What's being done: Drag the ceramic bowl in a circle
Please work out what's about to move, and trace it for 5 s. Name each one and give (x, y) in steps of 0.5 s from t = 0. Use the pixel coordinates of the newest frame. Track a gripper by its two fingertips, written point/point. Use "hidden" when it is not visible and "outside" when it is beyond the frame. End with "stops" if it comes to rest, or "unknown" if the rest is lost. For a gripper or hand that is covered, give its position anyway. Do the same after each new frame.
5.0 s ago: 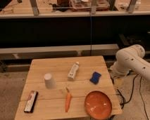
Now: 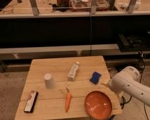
robot's right gripper: (118, 95)/(103, 83) (118, 96)/(102, 85) (118, 97)/(102, 87) (117, 99)/(101, 89) (117, 100)/(101, 91) (115, 99)/(100, 91) (115, 99)/(99, 91) (115, 99)/(99, 91) (115, 100)/(99, 91) (115, 98)/(99, 94) (114, 98)/(98, 96)

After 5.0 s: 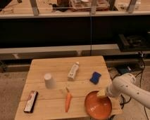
orange ceramic bowl: (98, 105) (98, 104) (98, 102) (97, 101) (97, 100) (97, 98) (96, 97) (96, 95) (96, 94) (95, 92) (95, 91)
robot's right gripper: (114, 98)/(98, 96) (113, 97)/(98, 97) (113, 98)/(97, 97) (113, 98)/(97, 97) (112, 98)/(97, 98) (112, 99)/(97, 98) (112, 99)/(97, 98) (111, 99)/(97, 98) (110, 99)/(100, 99) (105, 97)/(103, 97) (104, 91)/(103, 91)

